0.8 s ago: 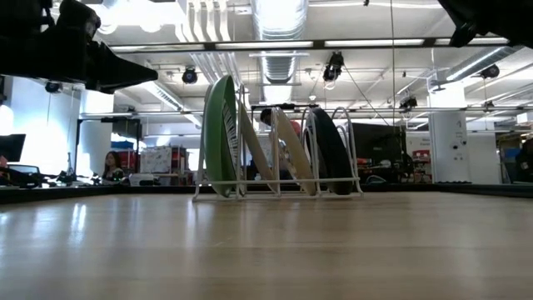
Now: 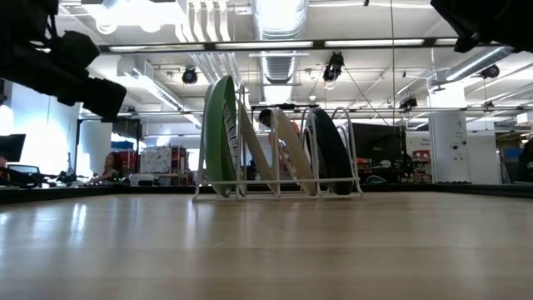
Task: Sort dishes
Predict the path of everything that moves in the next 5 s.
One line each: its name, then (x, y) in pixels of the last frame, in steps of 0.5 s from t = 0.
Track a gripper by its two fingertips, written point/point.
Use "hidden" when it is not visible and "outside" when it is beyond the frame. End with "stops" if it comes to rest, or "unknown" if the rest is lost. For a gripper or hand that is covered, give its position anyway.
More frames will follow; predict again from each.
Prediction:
robot's left gripper: (113, 99)/(119, 101) (75, 111)/(82, 114) (92, 131)/(98, 132) stops
robot's right gripper: outside (430, 6)/(429, 7) (426, 14)/(425, 15) stops

